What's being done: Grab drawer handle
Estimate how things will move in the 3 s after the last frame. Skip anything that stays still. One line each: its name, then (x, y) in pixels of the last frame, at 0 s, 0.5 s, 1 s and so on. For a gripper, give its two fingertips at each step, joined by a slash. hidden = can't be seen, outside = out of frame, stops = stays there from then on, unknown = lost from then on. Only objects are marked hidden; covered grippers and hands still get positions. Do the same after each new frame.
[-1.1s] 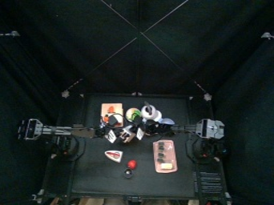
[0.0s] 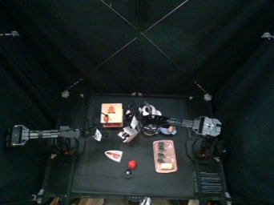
robot's left gripper: (109, 131)/(113, 135) (110, 130)/(114, 133) (111, 128)/(116, 130) (111, 126)/(116, 128) (112, 126)/(118, 127) stops
robot's right gripper: (123, 117)/(124, 116) (117, 108)/(117, 108) (117, 110)/(117, 109) stops

